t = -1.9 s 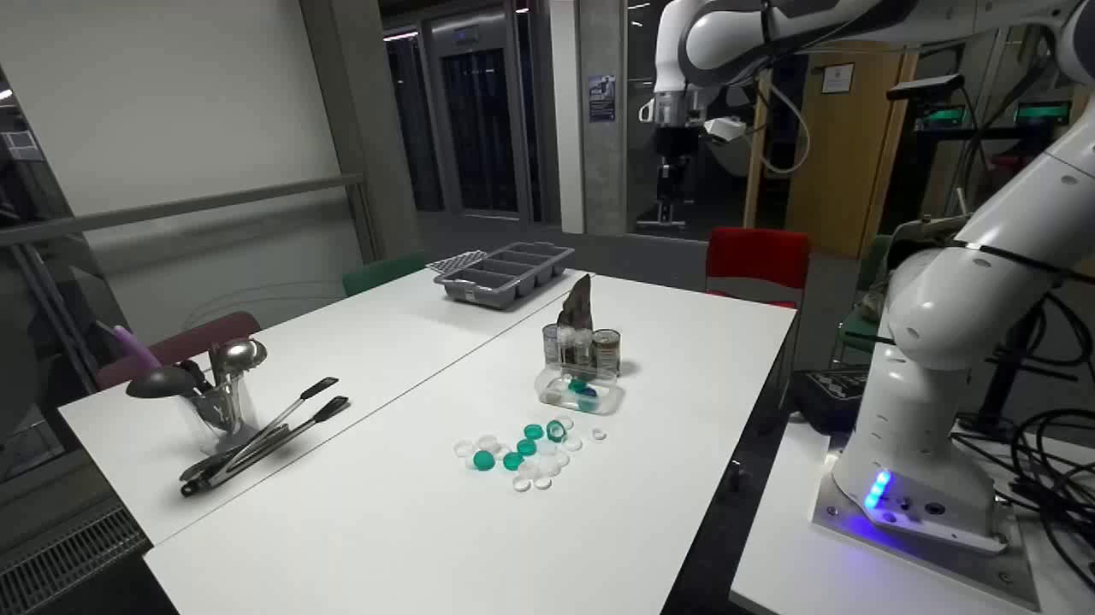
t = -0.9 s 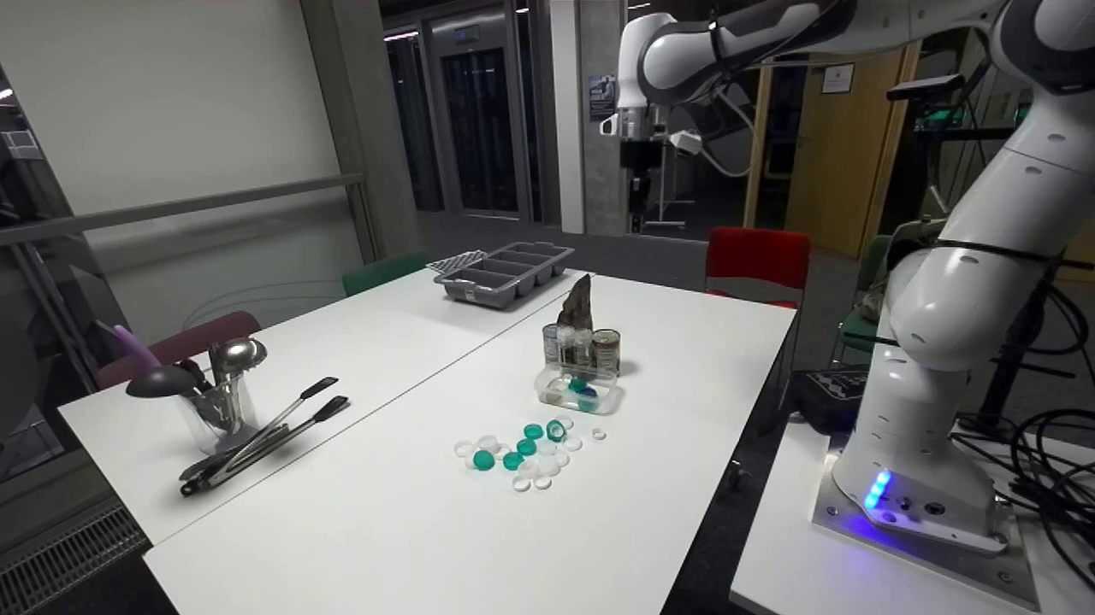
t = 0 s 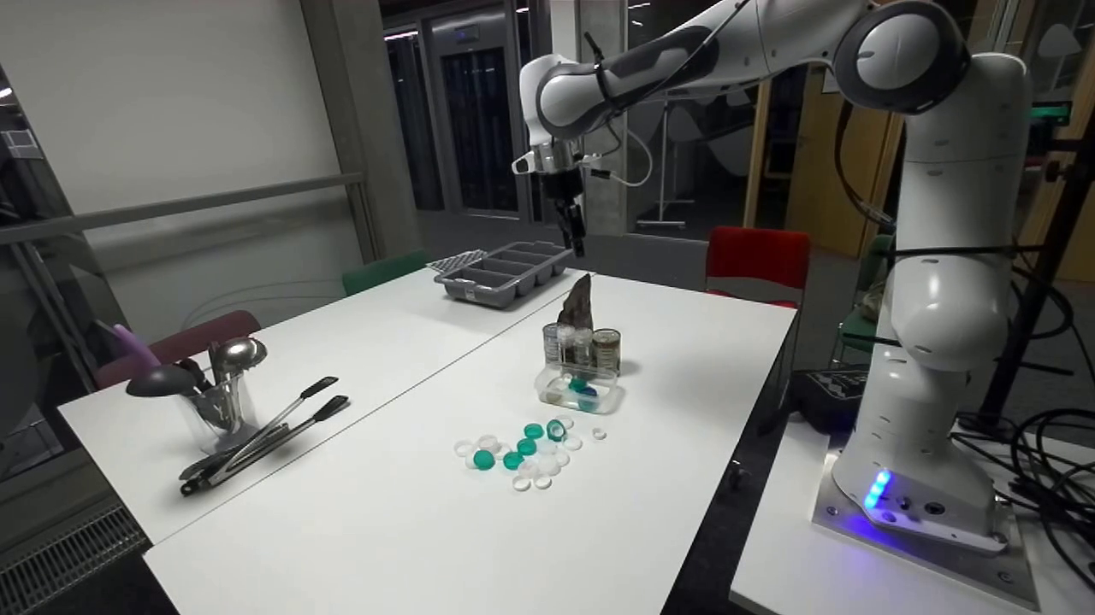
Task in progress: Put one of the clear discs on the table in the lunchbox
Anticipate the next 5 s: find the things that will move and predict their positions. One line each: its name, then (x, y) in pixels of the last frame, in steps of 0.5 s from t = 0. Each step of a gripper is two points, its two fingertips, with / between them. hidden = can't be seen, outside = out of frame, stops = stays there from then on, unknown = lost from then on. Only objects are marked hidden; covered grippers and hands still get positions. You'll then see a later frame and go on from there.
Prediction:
gripper: (571, 249)/(580, 260) (571, 249)/(580, 260) (546, 279)/(568, 288) (514, 304)/(542, 310) (503, 309)/(533, 314) (502, 321)/(532, 325) (487, 355)/(522, 354) (474, 377)/(512, 372) (474, 395)/(512, 388) (472, 419)/(512, 411) (480, 424)/(520, 416)

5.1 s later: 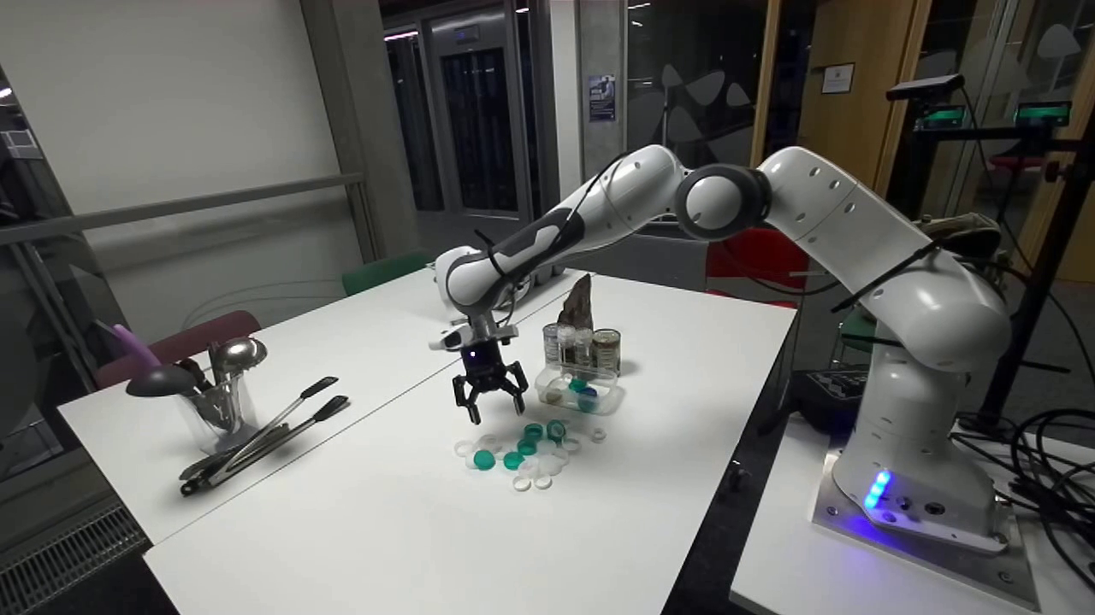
gripper: (482, 423)/(521, 415) (488, 427)/(526, 419) (489, 428)/(527, 420) (494, 434)/(532, 424) (494, 436)/(533, 424) (495, 443)/(533, 430) (502, 446)/(524, 438) (513, 444)/(514, 444) (506, 447)/(507, 447) (488, 450)/(489, 450) (503, 444)/(504, 444)

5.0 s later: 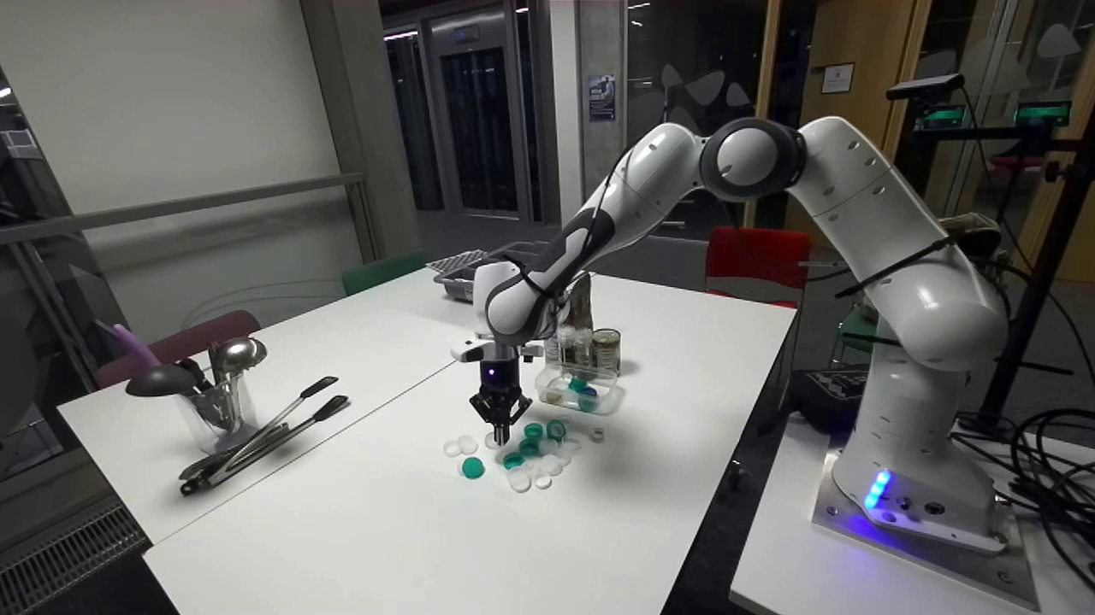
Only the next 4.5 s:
clear plastic disc: (495, 441) (504, 430) (524, 408) (545, 386) (565, 369) (575, 364) (569, 378) (566, 385) stops
gripper: (503, 444)/(504, 444) (508, 437)/(509, 437) (536, 413)/(537, 414) (549, 388)/(549, 389) (572, 371)/(572, 371) (585, 364)/(584, 365) (584, 364)/(573, 369) (588, 397)/(574, 413) (611, 436)/(606, 461) (603, 411)/(609, 438)

